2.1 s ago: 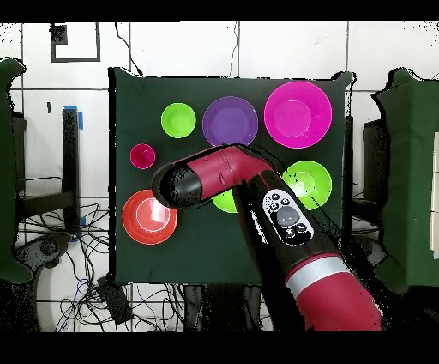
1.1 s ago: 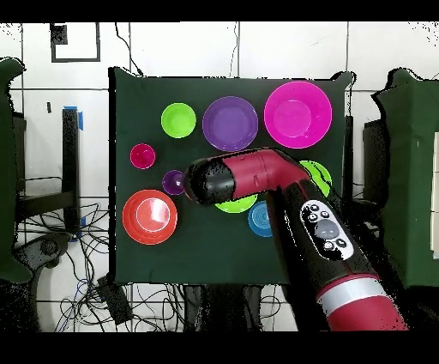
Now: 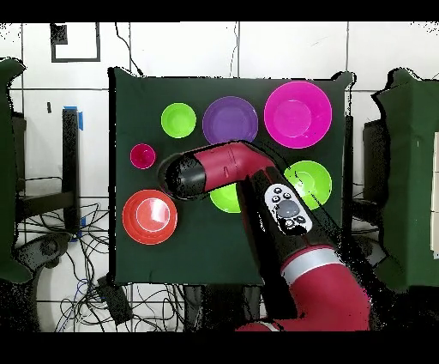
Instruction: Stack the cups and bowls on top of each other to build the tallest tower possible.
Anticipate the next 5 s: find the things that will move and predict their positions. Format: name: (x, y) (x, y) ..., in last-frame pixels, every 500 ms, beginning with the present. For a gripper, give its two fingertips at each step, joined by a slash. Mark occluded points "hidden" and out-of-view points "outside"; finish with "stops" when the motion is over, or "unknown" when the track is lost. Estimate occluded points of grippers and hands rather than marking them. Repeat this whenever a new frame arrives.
lime green bowl: (235, 189) (235, 189) (235, 189) (234, 189) (230, 191) (237, 190) (238, 190) (231, 185) (213, 176) (208, 168) (205, 169)
gripper: (184, 170)/(198, 170) (184, 175)/(197, 175) (199, 182)/(212, 183) (201, 188)/(214, 190) (203, 189)/(214, 191) (215, 182)/(218, 183) (217, 185)/(217, 185) (209, 187)/(209, 187) (194, 182)/(194, 182) (186, 172)/(186, 172) (186, 168)/(186, 168)

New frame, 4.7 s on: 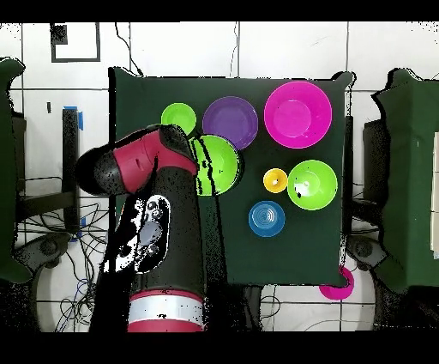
lime green bowl: (209, 166) (201, 171) (186, 175) (180, 178) (186, 182) (192, 185) (193, 188) (191, 190) (185, 188) (179, 184) (177, 181)
gripper: (186, 169)/(186, 169) (181, 170)/(181, 170) (163, 167)/(163, 167) (154, 169)/(154, 169) (165, 176)/(165, 176) (173, 181)/(173, 181) (173, 182)/(173, 182) (172, 184)/(172, 184) (164, 182)/(164, 182) (158, 176)/(158, 176) (156, 172)/(156, 172)

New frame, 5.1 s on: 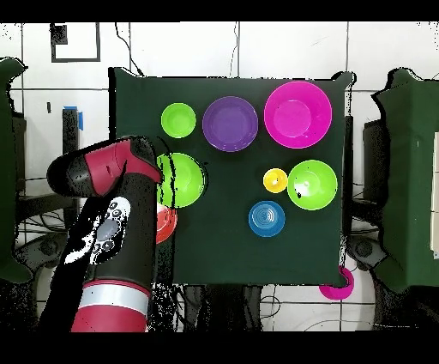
gripper: (156, 172)/(156, 172) (156, 175)/(156, 175) (156, 177)/(156, 177) (156, 180)/(156, 180) (156, 180)/(156, 180) (156, 180)/(156, 180) (154, 179)/(158, 180) (151, 178)/(162, 181) (148, 176)/(159, 180) (138, 161)/(150, 166) (140, 154)/(154, 161)

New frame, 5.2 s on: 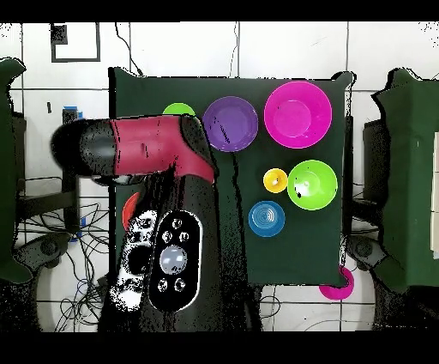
gripper: (153, 153)/(167, 161) (216, 150)/(230, 158) (251, 154)/(266, 159) (251, 151)/(264, 155) (238, 157)/(251, 160) (236, 163)/(249, 165) (243, 158)/(256, 160) (261, 161)/(275, 163) (266, 173)/(279, 175) (253, 189)/(266, 191) (249, 193)/(261, 193)

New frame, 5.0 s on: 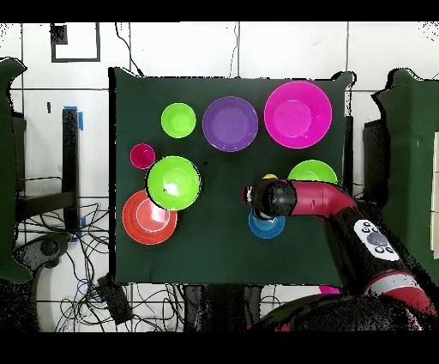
small yellow cup: (270, 186) (276, 188) (273, 185) (264, 177) hidden (238, 204) (223, 210) (216, 202) hidden hidden hidden
gripper: (250, 193)/(262, 193) (257, 191)/(260, 191) (260, 189)/(262, 189) (253, 185)/(253, 185) (237, 190)/(237, 190) (220, 210)/(220, 210) (209, 216)/(209, 216) (206, 204)/(206, 204) (200, 193)/(200, 193) (181, 190)/(181, 190) (170, 193)/(170, 193)

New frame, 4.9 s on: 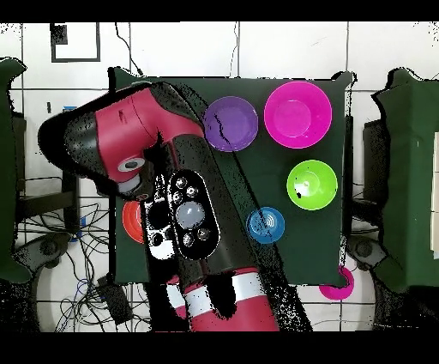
gripper: (172, 192)/(172, 192) (169, 194)/(169, 194) (170, 195)/(170, 195) (165, 194)/(165, 194) (159, 191)/(159, 191) (168, 194)/(168, 194) (172, 192)/(172, 192) (172, 190)/(172, 190) (169, 191)/(169, 191) (164, 193)/(164, 193) (163, 191)/(163, 191)

